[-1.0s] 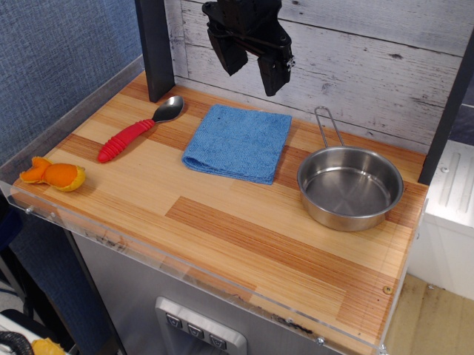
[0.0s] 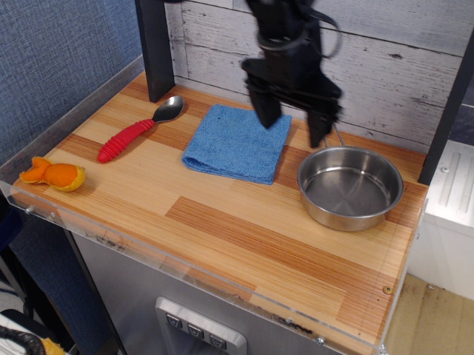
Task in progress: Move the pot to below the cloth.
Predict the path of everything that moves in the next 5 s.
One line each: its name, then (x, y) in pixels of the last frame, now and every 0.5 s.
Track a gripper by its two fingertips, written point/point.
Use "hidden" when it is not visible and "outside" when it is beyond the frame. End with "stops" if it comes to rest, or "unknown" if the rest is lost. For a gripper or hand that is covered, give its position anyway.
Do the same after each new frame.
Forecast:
small steel pot with wire handle: (350, 186) (350, 186) (350, 186) (353, 187) (372, 188) (371, 195) (364, 183) (287, 156) (216, 156) (200, 178) (184, 200)
black robot gripper: (268, 127)/(315, 146) (292, 163)/(344, 182) (278, 175)/(335, 183) (293, 183)/(347, 189) (313, 201)/(343, 203) (315, 202)/(331, 202) (304, 188)/(318, 188) (229, 163)/(242, 167) (159, 162)/(172, 168) (146, 184)/(160, 189) (134, 206)/(148, 211)

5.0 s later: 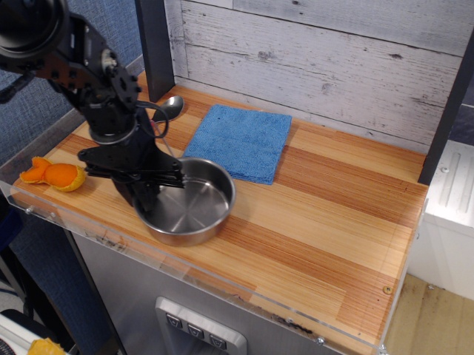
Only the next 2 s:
small steel pot with wire handle: (184, 200) (172, 195) stops
black robot gripper: (134, 206)/(148, 211) (115, 206)/(140, 207) (104, 193)/(154, 198) (103, 134)/(158, 143) (104, 93)/(162, 103)

